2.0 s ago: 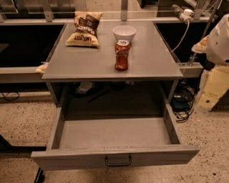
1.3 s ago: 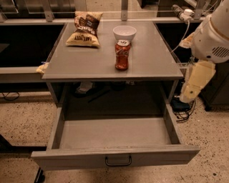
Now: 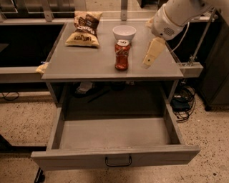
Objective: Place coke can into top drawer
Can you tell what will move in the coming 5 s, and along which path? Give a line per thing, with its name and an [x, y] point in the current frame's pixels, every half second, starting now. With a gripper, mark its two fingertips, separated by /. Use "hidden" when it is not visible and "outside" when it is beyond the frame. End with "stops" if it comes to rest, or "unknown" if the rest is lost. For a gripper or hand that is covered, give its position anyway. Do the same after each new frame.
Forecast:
red coke can: [122, 55] [122, 55] [122, 55] [122, 55] [122, 55] [122, 55] [121, 54] [121, 55] [122, 58] [125, 62] [129, 67]
robot gripper with yellow fingers: [145, 67]/[146, 24] [137, 64]/[139, 27] [132, 63]/[135, 31] [125, 64]/[128, 34] [118, 64]/[121, 36] [115, 63]/[117, 39] [113, 62]/[116, 42] [114, 61]/[116, 43] [117, 59]/[118, 44] [120, 65]/[122, 48] [124, 71]/[125, 52]

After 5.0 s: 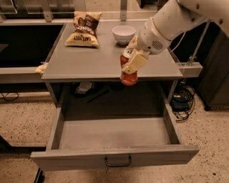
red coke can: [129, 67] [130, 75] [132, 82] [132, 99] [132, 116] [133, 127] [133, 127] [133, 125] [133, 123] [134, 124] [135, 124]
robot gripper with yellow fingers: [124, 71]/[125, 52] [125, 79]/[126, 59] [126, 87]/[127, 66] [128, 104]/[127, 85] [129, 121]/[127, 103] [130, 132]/[127, 116] [131, 132]/[128, 116] [130, 129]/[127, 114] [130, 128]/[126, 113] [132, 129]/[128, 114] [132, 129]/[128, 115]

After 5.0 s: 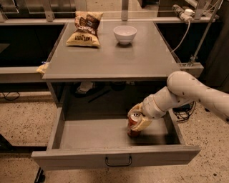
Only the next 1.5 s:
robot gripper with yellow fingers: [132, 129]/[128, 115] [132, 129]/[128, 115] [132, 129]/[128, 115] [136, 135]/[129, 107]

